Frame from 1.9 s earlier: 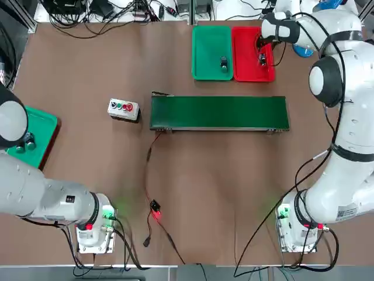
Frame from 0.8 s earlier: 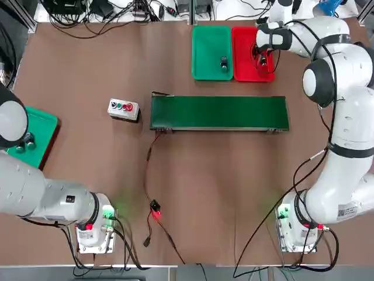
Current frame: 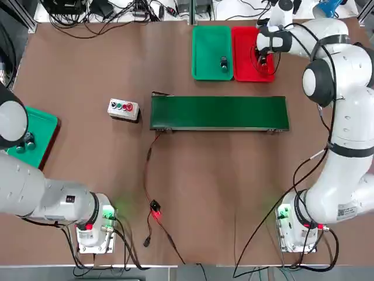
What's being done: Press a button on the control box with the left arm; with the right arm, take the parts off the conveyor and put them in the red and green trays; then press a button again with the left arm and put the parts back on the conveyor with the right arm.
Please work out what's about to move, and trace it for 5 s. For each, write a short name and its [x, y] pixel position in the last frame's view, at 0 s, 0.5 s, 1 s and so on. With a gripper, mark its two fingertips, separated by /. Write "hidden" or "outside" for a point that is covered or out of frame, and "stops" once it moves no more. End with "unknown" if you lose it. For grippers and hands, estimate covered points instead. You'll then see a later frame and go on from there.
red push button: [263, 60] [263, 60] [263, 60] [263, 57] [267, 57] [274, 72] [272, 86] [270, 95] [269, 102] [268, 105] [268, 106]
right gripper: [257, 58]/[268, 57] [258, 60]/[268, 59] [259, 60]/[266, 59] [259, 57]/[266, 56] [263, 57]/[270, 56] [271, 73]/[278, 71] [269, 86]/[276, 84] [266, 94]/[273, 93] [266, 102]/[273, 100] [264, 105]/[272, 104] [260, 99]/[273, 98]

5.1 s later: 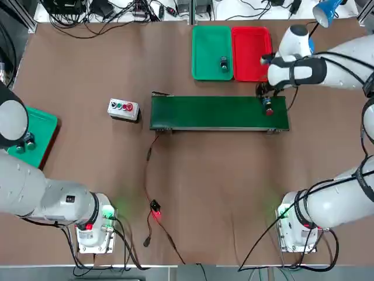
right gripper: [259, 98]/[273, 97] [236, 71]/[247, 71] [221, 56]/[230, 56] [219, 58]/[230, 58] [219, 60]/[230, 60] [219, 62]/[230, 62] [219, 62]/[230, 62] stops

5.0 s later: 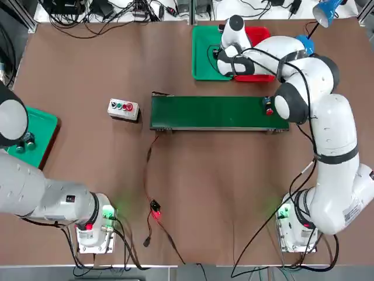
green push button: hidden hidden [218, 56] hidden hidden hidden [195, 106] stops
right gripper: [220, 64]/[227, 64] [220, 61]/[227, 61] [214, 56]/[222, 56] [205, 74]/[213, 74] [196, 93]/[203, 93] [192, 104]/[199, 104] [191, 105]/[199, 105] outside outside outside outside

